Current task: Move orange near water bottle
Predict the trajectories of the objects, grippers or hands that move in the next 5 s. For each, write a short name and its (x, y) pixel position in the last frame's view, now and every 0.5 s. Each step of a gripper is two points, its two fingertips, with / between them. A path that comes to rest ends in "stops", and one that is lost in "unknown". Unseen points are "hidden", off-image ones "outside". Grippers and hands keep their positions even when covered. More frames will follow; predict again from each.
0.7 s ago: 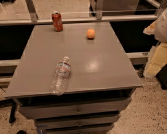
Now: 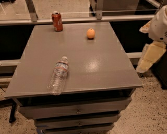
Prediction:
orange: (91, 33) (91, 33) (91, 33) (91, 33) (91, 33) (91, 33) (91, 33) (91, 33) (89, 34) (87, 35) (87, 38)
robot gripper with yellow fingers: (139, 70)/(140, 30) (125, 59)/(132, 27) (116, 51)/(126, 25) (107, 44)/(120, 23) (99, 40)/(113, 23) (92, 38)/(106, 24) (86, 37)/(100, 25) (85, 36)/(92, 29) (84, 36)/(88, 31) (83, 37)/(86, 31) (83, 41)/(85, 35)

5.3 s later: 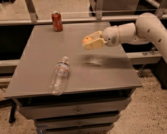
orange: (87, 42) (88, 51) (86, 57) (83, 62) (81, 66) (81, 67) stops
robot gripper with yellow fingers: (83, 46)/(85, 38) (84, 55)/(85, 47) (82, 62)/(83, 52) (79, 66)/(80, 56) (77, 70)/(79, 60) (76, 71)/(78, 61) (75, 72)/(77, 62) (78, 79)/(82, 56) (82, 80)/(86, 54) (96, 69)/(101, 43) (109, 54)/(116, 29)

